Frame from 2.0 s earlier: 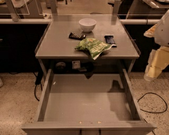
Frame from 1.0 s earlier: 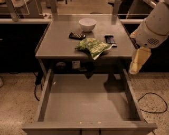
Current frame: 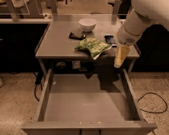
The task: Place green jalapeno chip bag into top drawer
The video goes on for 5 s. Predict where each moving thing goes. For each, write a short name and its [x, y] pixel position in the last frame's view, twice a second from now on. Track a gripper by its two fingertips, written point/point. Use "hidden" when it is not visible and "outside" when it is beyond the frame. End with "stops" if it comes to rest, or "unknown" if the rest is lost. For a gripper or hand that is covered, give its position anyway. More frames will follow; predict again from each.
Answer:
green jalapeno chip bag: [93, 47] [93, 47] [93, 47] [93, 47] [93, 47] [94, 46] [94, 46] [94, 46] [96, 47] [99, 46] [100, 49]
robot gripper with yellow fingers: [117, 66]/[116, 34] [109, 63]/[106, 33] [100, 62]/[97, 35] [95, 61]/[90, 37] [93, 60]/[90, 39] [92, 54]/[91, 43] [92, 50]/[91, 45] [92, 50]/[91, 45] [94, 50]/[93, 45] [96, 49]/[95, 43] [98, 52]/[98, 46]

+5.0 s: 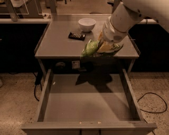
green jalapeno chip bag: [100, 49] [103, 54] [100, 60] [96, 68] [94, 73] [93, 76] [92, 80] [89, 84] [86, 87] [86, 90] [87, 94]
robot gripper with yellow fingers: [98, 52]/[98, 46] [100, 57]/[100, 50] [98, 62]/[97, 55] [94, 71]/[93, 65] [92, 76]/[91, 70] [91, 78]/[91, 73] [90, 83]/[89, 77] [86, 86]/[86, 80] [83, 90]/[82, 84] [83, 92]/[83, 87] [84, 95]/[84, 90]

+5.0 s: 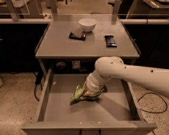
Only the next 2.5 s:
green jalapeno chip bag: [87, 94] [87, 96] [87, 96] [87, 96] [87, 97] [87, 98]
robot gripper with yellow fingers: [84, 95]/[84, 90] [85, 98]/[85, 93] [85, 98]/[85, 93] [85, 98]/[85, 92] [87, 105]/[85, 86] [89, 112]/[85, 80]

